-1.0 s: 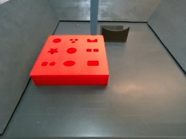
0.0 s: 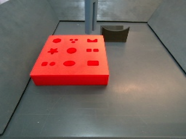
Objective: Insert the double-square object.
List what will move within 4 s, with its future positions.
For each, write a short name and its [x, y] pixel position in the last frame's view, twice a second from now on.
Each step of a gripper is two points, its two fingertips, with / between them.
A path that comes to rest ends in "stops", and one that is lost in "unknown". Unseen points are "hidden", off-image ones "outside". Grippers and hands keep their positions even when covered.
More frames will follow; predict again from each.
blue two-pronged double-square peg: [91, 9] [90, 6] [89, 7] [91, 22] [95, 27] [97, 28] [93, 30] [93, 37] [93, 44]
robot gripper: outside outside outside [93, 19]/[93, 16] [96, 20]/[96, 17] [98, 22]/[98, 18] [94, 23]/[94, 20] [94, 30]/[94, 27] [94, 38]/[94, 35]

